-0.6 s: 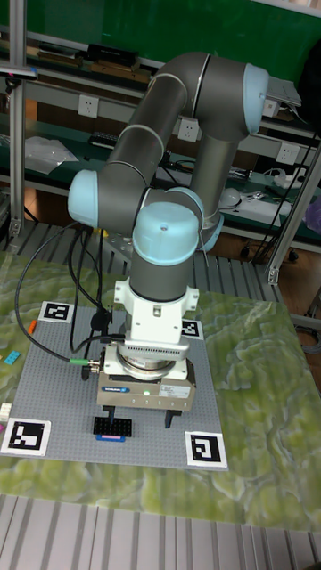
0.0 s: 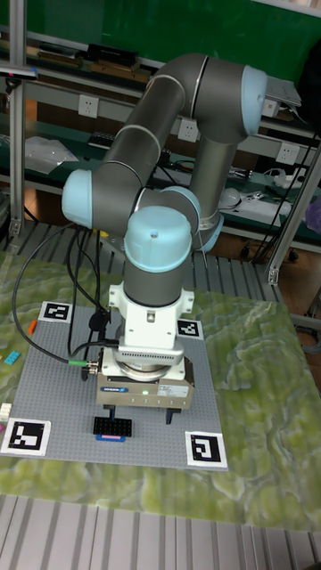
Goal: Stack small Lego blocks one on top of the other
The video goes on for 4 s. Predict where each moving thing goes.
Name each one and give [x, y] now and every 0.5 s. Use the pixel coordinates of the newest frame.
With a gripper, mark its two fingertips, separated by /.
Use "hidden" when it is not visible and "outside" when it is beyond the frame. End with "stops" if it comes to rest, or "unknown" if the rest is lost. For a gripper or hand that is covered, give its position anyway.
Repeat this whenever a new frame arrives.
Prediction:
robot gripper: [112, 420]/[169, 424] [110, 424]/[166, 428] [109, 428]/[164, 433] [115, 427]/[160, 431] [108, 420]/[158, 424] [96, 415]/[152, 420] [82, 415]/[139, 421] [68, 415]/[125, 422] [72, 418]/[129, 426]

